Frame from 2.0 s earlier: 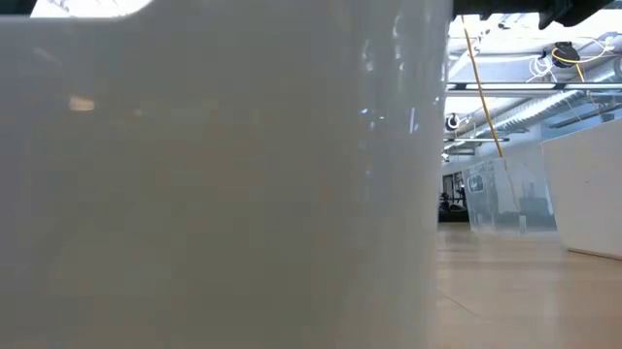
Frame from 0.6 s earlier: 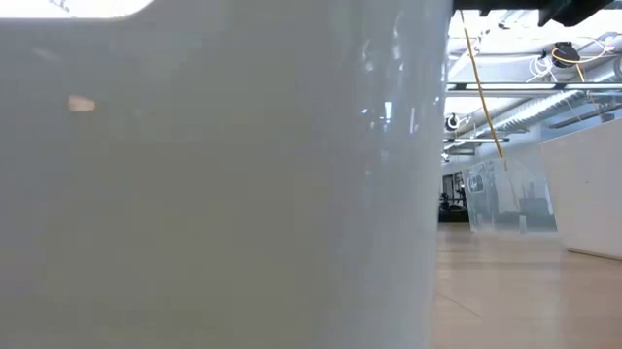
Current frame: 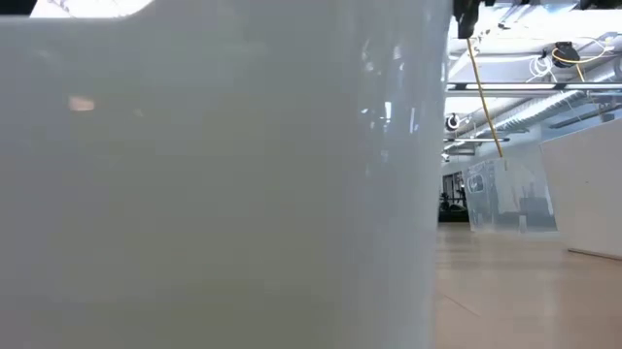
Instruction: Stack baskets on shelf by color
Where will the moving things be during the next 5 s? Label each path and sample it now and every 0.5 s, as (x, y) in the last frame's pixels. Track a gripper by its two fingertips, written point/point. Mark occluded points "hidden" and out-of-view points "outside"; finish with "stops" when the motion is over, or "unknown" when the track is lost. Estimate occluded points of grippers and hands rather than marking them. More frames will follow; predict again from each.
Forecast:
white plastic basket: (220, 178) (220, 178) (220, 178) (220, 178) (220, 178) (238, 178) (311, 174) stops
robot's left gripper: (391, 142)/(402, 132) (366, 122)/(377, 112) (367, 129)/(379, 119) (365, 146)/(387, 130) (357, 159)/(370, 150) (339, 96)/(340, 95) outside outside outside outside (322, 41)/(322, 41)

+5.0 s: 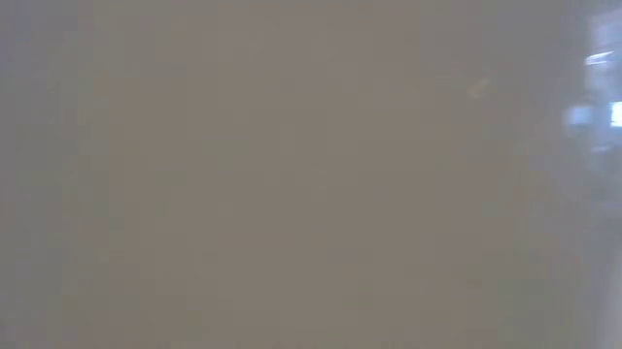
robot's left gripper: (322, 41)/(322, 41) (316, 54)/(316, 54) (313, 59)/(314, 59) (318, 52)/(320, 52) (305, 60)/(306, 59) (307, 78)/(308, 78) (298, 70)/(299, 70) (304, 74)/(307, 74) (304, 74)/(308, 73) (311, 81)/(315, 82) (319, 82)/(320, 82)

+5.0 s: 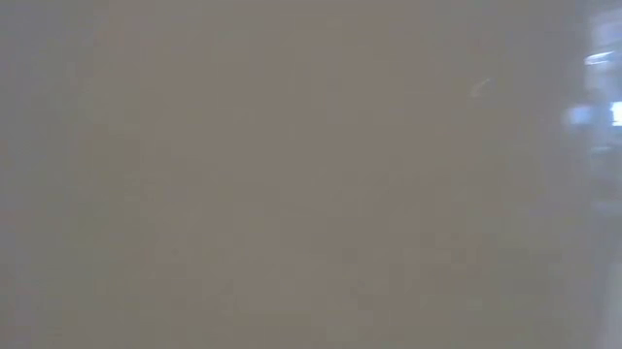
robot's left gripper: (319, 82)/(320, 82) (314, 85)/(317, 84) (309, 43)/(312, 47) (296, 69)/(298, 71) (300, 83)/(302, 85) (299, 86)/(300, 86) (304, 52)/(304, 52) (299, 39)/(299, 39) (296, 61)/(296, 61) (299, 80)/(299, 80) (298, 85)/(298, 85)
robot's right gripper: outside outside outside (400, 5)/(400, 19) (400, 5)/(400, 19) stops

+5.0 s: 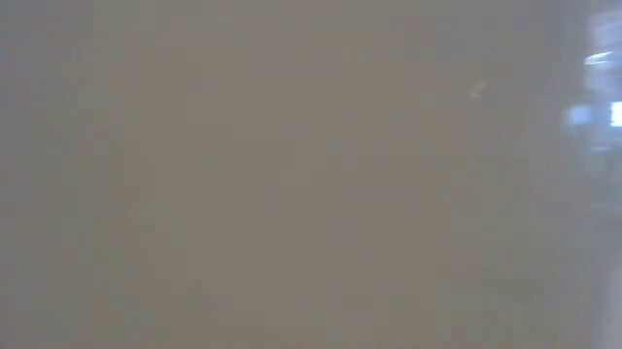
robot's left gripper: (298, 85)/(298, 85) (298, 53)/(303, 51) (352, 45)/(355, 44) (337, 77)/(343, 75) (319, 87)/(324, 85) (297, 1)/outside outside outside outside (453, 81)/(456, 81) (491, 113)/(479, 138)
robot's right gripper: (401, 10)/(401, 24) (401, 10)/(401, 25) (401, 31)/(405, 42) (402, 27)/(406, 39) (402, 28)/(406, 39) (401, 11)/(404, 23) outside outside (446, 45)/(450, 56) (480, 56)/(485, 67) (482, 51)/(486, 64)

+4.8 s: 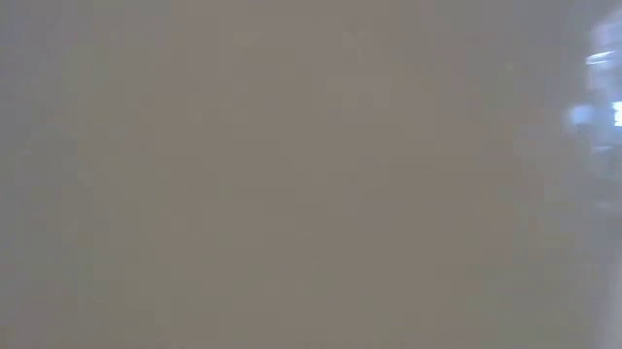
robot's left gripper: (483, 92)/(476, 109) (486, 123)/(475, 148) (483, 143)/(474, 162) (483, 155)/(483, 155) (471, 104)/(470, 105) (422, 109)/(420, 111) (395, 131)/(379, 139) (394, 153)/(392, 154) (377, 115)/(377, 115) outside outside
robot's right gripper: (482, 51)/(486, 64) (482, 51)/(485, 63) (480, 48)/(483, 61) (480, 48)/(483, 61) (478, 41)/(481, 55) (476, 33)/(479, 48) (475, 28)/(477, 43) (474, 25)/(477, 41) (474, 25)/(477, 41) (473, 17)/(474, 33) (472, 12)/(473, 29)

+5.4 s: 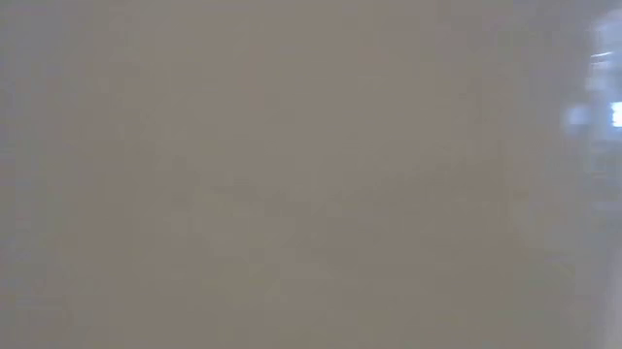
robot's left gripper: (295, 30)/(295, 30) (280, 56)/(280, 56) (279, 55)/(278, 55) (283, 40)/(283, 37) outside outside outside outside outside outside outside
robot's right gripper: (470, 7)/(472, 24) (470, 9)/(472, 24) (470, 8)/(472, 25) (470, 9)/(472, 25) outside/(468, 11) outside outside outside outside stops

